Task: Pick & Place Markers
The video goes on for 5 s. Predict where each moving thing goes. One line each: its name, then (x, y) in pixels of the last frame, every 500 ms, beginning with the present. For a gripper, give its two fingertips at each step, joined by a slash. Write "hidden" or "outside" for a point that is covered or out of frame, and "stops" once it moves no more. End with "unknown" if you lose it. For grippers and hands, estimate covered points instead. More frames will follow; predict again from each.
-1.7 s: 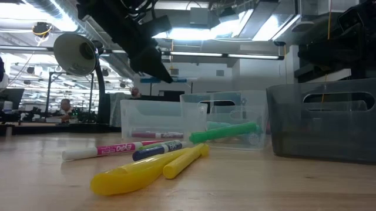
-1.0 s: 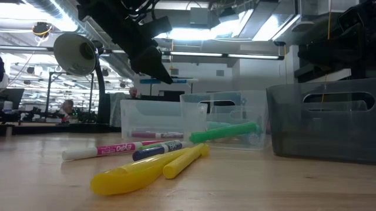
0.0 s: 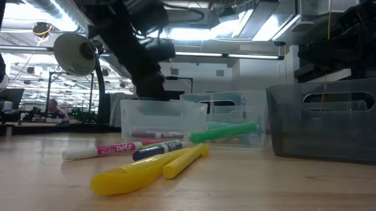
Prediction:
light blue Expo marker: (160, 102) (159, 110) (159, 118) hidden hidden hidden hidden hidden hidden hidden hidden
dark purple Expo marker: (162, 149) (162, 149) (162, 149) (162, 149) (162, 149) (162, 149) (162, 149) (162, 149) (162, 149) (165, 150) (183, 151)
lime green Expo marker: (161, 146) (161, 146) (161, 146) (161, 146) (161, 146) (161, 146) (161, 146) (161, 146) (161, 146) (163, 146) (173, 148)
yellow highlighter: (140, 172) (140, 172) (140, 172) (140, 172) (140, 172) (140, 172) (140, 172) (140, 172) (140, 172) (149, 173) (196, 176)
yellow highlighter: (186, 161) (186, 161) (186, 161) (186, 161) (186, 161) (186, 161) (186, 161) (186, 161) (186, 161) (191, 161) (216, 162)
robot's left gripper: (169, 101)/(169, 102) (168, 106)/(168, 107) (168, 107)/(169, 108) (168, 107)/(169, 108) (174, 83)/(174, 83) (164, 67)/(164, 66) (146, 52)/(146, 50) (135, 112)/(135, 112) (140, 121)/(142, 120) (133, 139)/(137, 140) (130, 154)/(134, 157)

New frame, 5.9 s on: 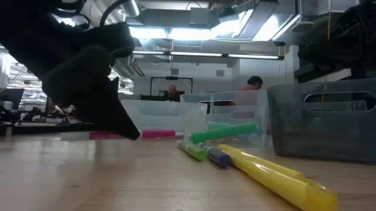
pink Expo marker: (118, 135) (115, 131) (125, 96) (133, 64) (141, 32) (151, 32) (152, 41) (150, 50) (154, 53) (157, 55) (160, 58)
dark purple Expo marker: (215, 154) (203, 154) (186, 156) (159, 154) (130, 152) (100, 150) (73, 148) (47, 145) (42, 143) (37, 142) (32, 140)
lime green Expo marker: (192, 150) (170, 151) (140, 151) (109, 149) (82, 147) (57, 146) (43, 144) (32, 142) (29, 141) (26, 140) (23, 139)
robot's left gripper: (134, 138)/(135, 138) (134, 131)/(135, 132) (143, 98)/(143, 98) (149, 65)/(150, 64) (152, 32)/(152, 30) (160, 31)/(160, 30) (169, 48)/(170, 47) (160, 51)/(161, 50) (158, 57)/(159, 57) (158, 62)/(159, 63) (166, 58)/(167, 58)

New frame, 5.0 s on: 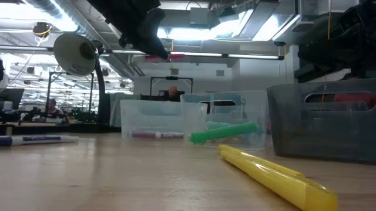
pink Expo marker: (160, 58) (169, 72) (170, 79) (170, 82) (170, 83) (170, 83) hidden hidden hidden hidden hidden
dark purple Expo marker: (32, 140) (29, 139) (27, 139) (25, 138) (24, 138) (22, 137) (21, 137) stops
robot's left gripper: (166, 58)/(167, 58) (176, 71)/(177, 71) (177, 80)/(178, 80) (178, 82)/(179, 83) (177, 83)/(179, 84) (177, 84)/(178, 84) (176, 84)/(179, 84) (177, 84)/(179, 84) (169, 71)/(168, 69) (67, 101)/(64, 98) (22, 106)/(20, 107)

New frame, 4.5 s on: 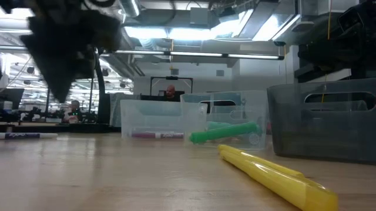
robot's left gripper: (67, 101)/(64, 98) (22, 106)/(20, 107) (13, 117)/(11, 118) (7, 129)/(6, 130) (17, 129)/(15, 132) (23, 131)/(18, 137) (29, 133)/(27, 138) (33, 139)/(33, 142) (35, 140)/(35, 142) (32, 141)/(32, 142) (32, 137)/(31, 139)

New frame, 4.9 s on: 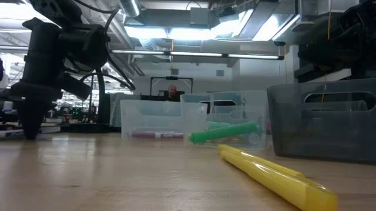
dark purple Expo marker: (22, 132) (26, 131) (30, 129) (48, 121) (92, 110) (116, 97) (131, 81) (144, 70) (153, 76) (164, 73) (165, 70)
robot's left gripper: (32, 138)/(31, 139) (30, 137)/(30, 139) (41, 132)/(40, 133) (64, 120)/(65, 121) (107, 104)/(107, 104) (129, 88)/(130, 87) (141, 76)/(141, 75) (155, 54)/(155, 53) (162, 67)/(162, 66) (171, 62)/(172, 61) (171, 60)/(172, 59)

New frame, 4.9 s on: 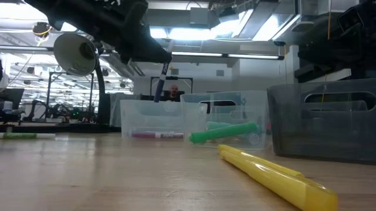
dark purple Expo marker: (164, 70) (165, 67) (166, 67) (170, 73) (177, 77) (178, 87) (169, 107) (161, 123) (160, 126) (159, 129) (159, 130)
robot's left gripper: (171, 61)/(172, 60) (171, 57)/(172, 57) (171, 57)/(172, 57) (170, 69)/(171, 69) (180, 60)/(181, 60) (185, 83)/(185, 84) (179, 92)/(181, 93) (163, 100)/(166, 102) (158, 97)/(160, 98) (144, 92)/(144, 92) (131, 84)/(131, 84)

